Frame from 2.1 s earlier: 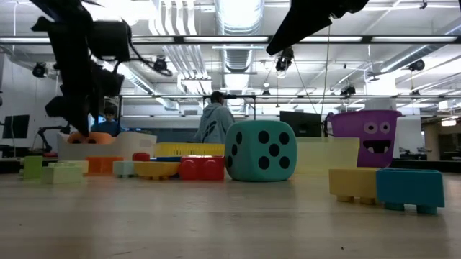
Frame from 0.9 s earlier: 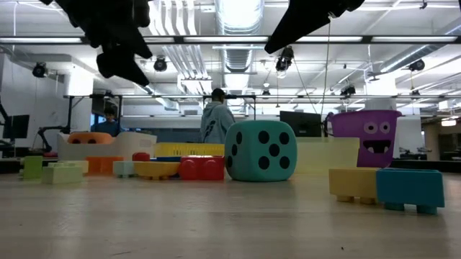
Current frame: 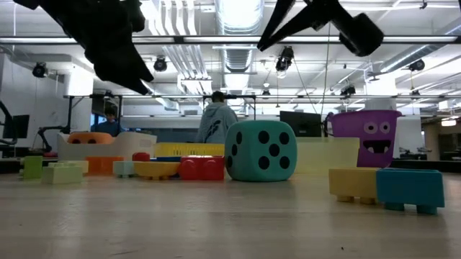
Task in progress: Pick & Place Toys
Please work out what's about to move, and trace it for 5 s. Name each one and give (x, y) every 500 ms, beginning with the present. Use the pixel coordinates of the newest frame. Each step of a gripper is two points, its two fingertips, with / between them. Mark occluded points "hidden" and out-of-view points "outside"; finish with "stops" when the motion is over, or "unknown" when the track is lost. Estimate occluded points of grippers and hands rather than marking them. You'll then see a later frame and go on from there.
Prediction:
teal toy brick: (410, 190) (410, 190) (410, 190) (410, 190) (410, 190) (410, 190) (410, 190) (410, 190) (416, 189) (414, 188) (398, 161)
robot's right gripper: (261, 50)/(261, 49) (263, 45)/(263, 45) (334, 27)/(334, 27) (351, 9)/(351, 10) outside outside (414, 128)/(395, 136) (404, 150)/(391, 150) (412, 186)/(399, 179) (435, 211)/(415, 199) (418, 196)/(410, 192)

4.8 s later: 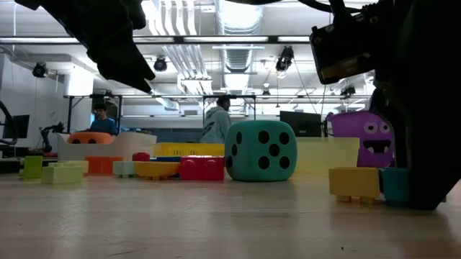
teal toy brick: (412, 188) (370, 118) (308, 61) (300, 100) (303, 125) hidden hidden hidden hidden hidden hidden
yellow toy brick: (355, 185) (344, 184) stops
robot's left gripper: (150, 90)/(152, 77) (157, 83)/(161, 68) (170, 69)/(175, 47) (162, 40)/(162, 12) (158, 48)/(159, 23) (153, 60)/(153, 39) (156, 55)/(156, 32) (156, 55)/(156, 33) (155, 56)/(156, 33) (155, 57)/(155, 35) (154, 59)/(154, 38)
robot's right gripper: (421, 206)/(411, 199) (367, 112)/(366, 118) (292, 61)/(298, 64) (299, 108)/(305, 109) (304, 146)/(310, 146) (302, 155)/(307, 155) (300, 163)/(305, 163) (299, 163)/(306, 163) (297, 162)/(306, 161) (295, 133)/(301, 130) (317, 89)/(313, 97)

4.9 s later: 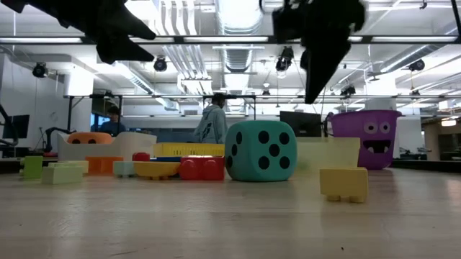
yellow toy brick: (344, 184) (344, 184) (344, 184) (344, 184) (344, 184) (344, 184) (345, 184) (340, 180) (317, 146) (292, 64) (292, 84)
robot's right gripper: (312, 97)/(309, 103) (324, 101)/(324, 109) (323, 123)/(322, 136) (325, 124)/(331, 136) (346, 143)/(345, 150) (341, 166)/(338, 163) (353, 191)/(350, 182) (346, 191)/(345, 186) (318, 159)/(319, 157) (294, 56)/(298, 61) (291, 81)/(296, 82)

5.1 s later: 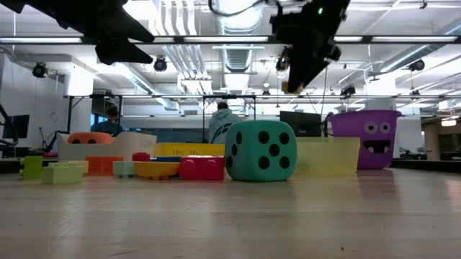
yellow toy brick: (292, 88) (278, 111) hidden hidden hidden hidden hidden hidden hidden hidden hidden
robot's right gripper: (292, 91)/(297, 91) (277, 113)/(281, 114) (309, 144)/(313, 143) (311, 155)/(315, 154) (308, 162)/(310, 161) (307, 162)/(309, 161) (305, 163)/(311, 162) (305, 159)/(310, 156) (317, 116)/(323, 120) (376, 72)/(393, 91) outside

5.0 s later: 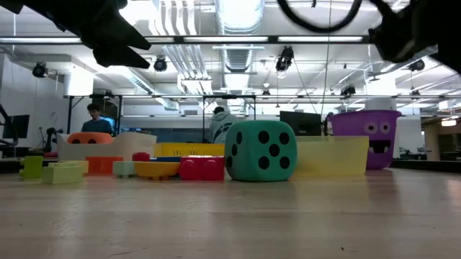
red toy brick: hidden hidden (460, 186) (460, 186) (460, 186) (460, 186) (453, 183) (370, 96) (337, 111) (305, 125) hidden
robot's left gripper: (150, 66)/(149, 47) (150, 66)/(149, 47) (150, 66)/(149, 48) (150, 66)/(149, 48) (149, 66)/(149, 48) (149, 66)/(149, 47) (149, 67)/(149, 47) (148, 68)/(148, 48) (161, 32)/(159, 0) (151, 27)/outside (151, 31)/(149, 1)
robot's right gripper: outside outside outside outside outside outside outside (366, 102)/(376, 103) (303, 103)/(311, 103) (301, 129)/(307, 128) (276, 135)/(282, 135)

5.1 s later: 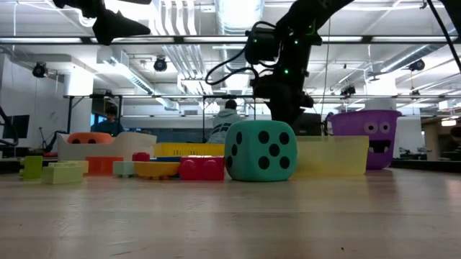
robot's left gripper: (151, 32)/(150, 3) (151, 32)/(150, 4) (151, 33)/(150, 5) (146, 43)/(146, 19) (143, 50)/(141, 28) (143, 51)/(141, 29) (143, 51)/(141, 29) (142, 51)/(141, 29) (142, 52)/(142, 28) (143, 50)/(144, 23) (143, 50)/(144, 24)
robot's right gripper: (277, 135)/(282, 135) (279, 144)/(284, 144) (282, 166)/(287, 165) (281, 163)/(286, 162) (281, 163)/(286, 162) (282, 164)/(288, 163) (280, 155)/(290, 154) (292, 102)/(302, 105) (384, 68)/(404, 75) outside outside

